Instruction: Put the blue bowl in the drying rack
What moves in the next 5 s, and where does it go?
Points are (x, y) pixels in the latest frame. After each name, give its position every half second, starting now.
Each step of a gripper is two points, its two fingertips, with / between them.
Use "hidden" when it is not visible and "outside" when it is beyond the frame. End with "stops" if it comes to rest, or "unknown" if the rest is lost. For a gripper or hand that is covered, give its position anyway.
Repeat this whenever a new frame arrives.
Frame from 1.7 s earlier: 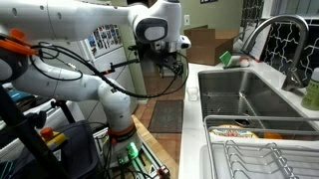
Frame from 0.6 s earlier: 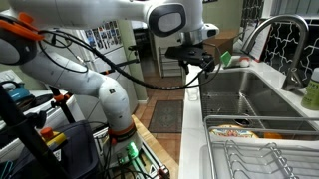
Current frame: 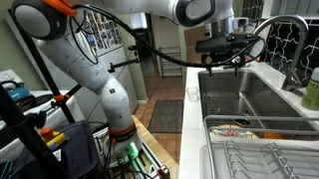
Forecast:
gripper: (235, 76)/(212, 76) (244, 77)/(220, 77) (286, 85)/(257, 84) (309, 97)/(277, 96) (313, 101)/(280, 99) outside/(296, 108) outside/(306, 115) outside/(317, 124) outside outside outside

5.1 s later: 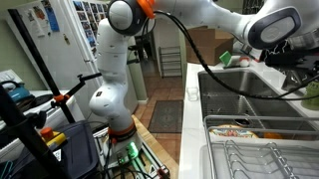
blue bowl: hidden (310, 84) (295, 89) (285, 99) hidden hidden hidden hidden (314, 117) hidden hidden
gripper: outside (304, 76)/(303, 75) (283, 77)/(282, 76) (275, 80)/(275, 79) (281, 88)/(280, 86) (283, 89)/(282, 88) (290, 93)/(290, 91) (305, 93)/(305, 91) (301, 102)/(301, 100) (289, 116)/(289, 114) (281, 111)/(281, 109)

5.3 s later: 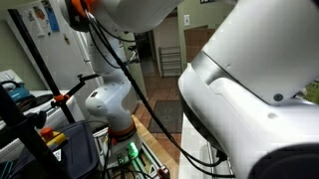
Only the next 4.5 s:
gripper: (275, 111)/(276, 109) (274, 117)/(275, 116) (268, 118)/(268, 117) (260, 123)/(261, 120) (254, 131)/(261, 112) (255, 134)/(264, 106) (258, 131)/(264, 99) (272, 121)/(268, 89) (279, 110)/(264, 86) (287, 97)/(267, 79)

